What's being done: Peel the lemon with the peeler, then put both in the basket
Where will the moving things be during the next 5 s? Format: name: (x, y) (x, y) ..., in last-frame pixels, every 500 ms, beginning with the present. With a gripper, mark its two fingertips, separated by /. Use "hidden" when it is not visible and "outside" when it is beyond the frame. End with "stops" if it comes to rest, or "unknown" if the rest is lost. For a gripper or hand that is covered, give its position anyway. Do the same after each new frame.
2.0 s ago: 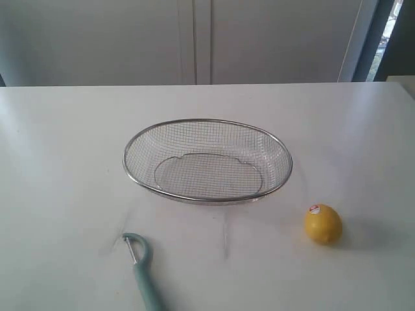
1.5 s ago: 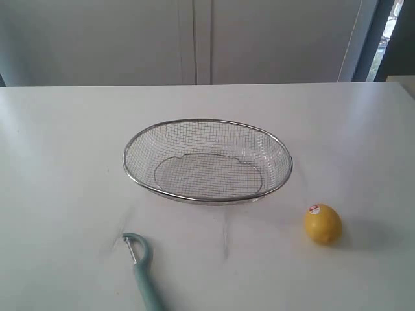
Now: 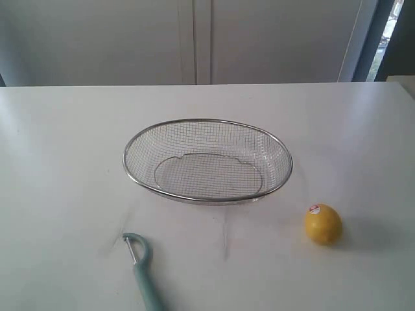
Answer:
robot's right gripper: outside outside (363, 204)/(363, 204) (312, 222)/(312, 222) (248, 219)/(248, 219) (195, 236)/(195, 236) (158, 265)/(158, 265) (135, 278)/(147, 272) (118, 299)/(152, 280) (125, 300)/(156, 282) (127, 305)/(158, 286)

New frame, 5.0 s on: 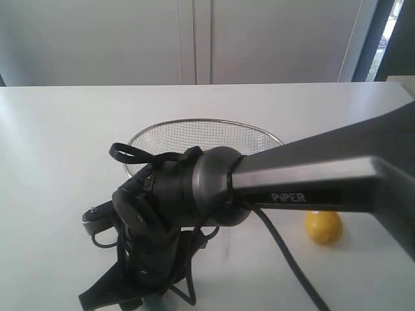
teal peeler: (143, 273) (145, 273) (145, 273) (142, 249) (139, 225) (178, 190) (228, 153) (271, 118) (294, 99) (294, 97) (297, 89)
robot's right gripper: (127, 305)/(158, 286) (137, 303)/(154, 292) (137, 301)/(154, 291) (123, 277)/(142, 266) (127, 247)/(146, 237) (143, 207)/(162, 200) (215, 171)/(233, 168) (259, 133)/(274, 133) (293, 112)/(306, 114) (285, 112)/(296, 114) (287, 103)/(300, 105)

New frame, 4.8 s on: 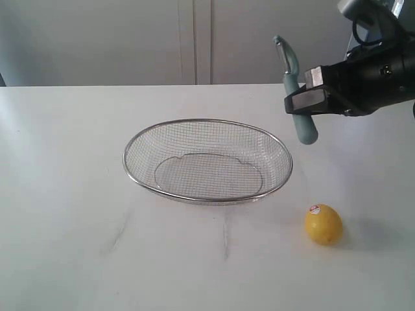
robot's left gripper: outside outside outside outside outside outside outside outside outside (39, 227)/(42, 228) (102, 203)/(104, 205)

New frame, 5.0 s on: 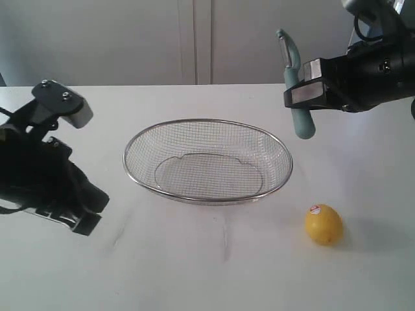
teal peeler: (296, 85) (296, 85) (296, 85) (296, 85) (295, 85) (295, 86) (294, 84) (293, 81) (292, 78) (292, 76) (291, 75)
robot's left gripper: (102, 203)/(104, 205) (153, 199)/(155, 201) (193, 216)/(195, 218) (215, 223)/(216, 226) (242, 215)/(244, 217) (257, 204)/(259, 206) (284, 210)/(286, 211) (301, 208)/(306, 211) (297, 198)/(325, 211) (302, 202)/(339, 221) (304, 196)/(353, 222)
robot's right gripper: (285, 101)/(297, 103) (285, 101)/(297, 103) (285, 101)/(297, 104) (285, 101)/(297, 104) (285, 101)/(297, 104) (285, 101)/(297, 104) (284, 101)/(297, 104) (284, 100)/(296, 103) (282, 96)/(294, 100) (280, 91)/(292, 96) (280, 90)/(291, 95)

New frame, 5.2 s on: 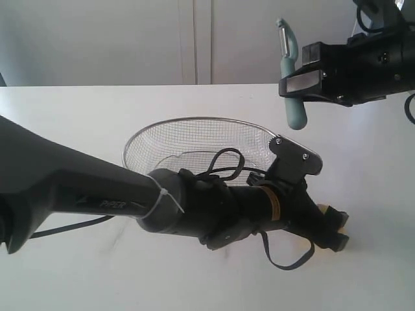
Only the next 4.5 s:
oval wire mesh basket: (206, 159) (206, 159) (205, 159) (199, 159) (192, 158) (193, 159) (198, 164) stops
robot's left gripper: (306, 195)/(355, 222) (309, 193)/(365, 225) (308, 193)/(366, 225) (313, 200)/(371, 231) (311, 203)/(368, 234) (315, 203)/(371, 236) (317, 202)/(372, 239) (316, 198)/(362, 249) (324, 211)/(363, 262) (325, 216)/(355, 255)

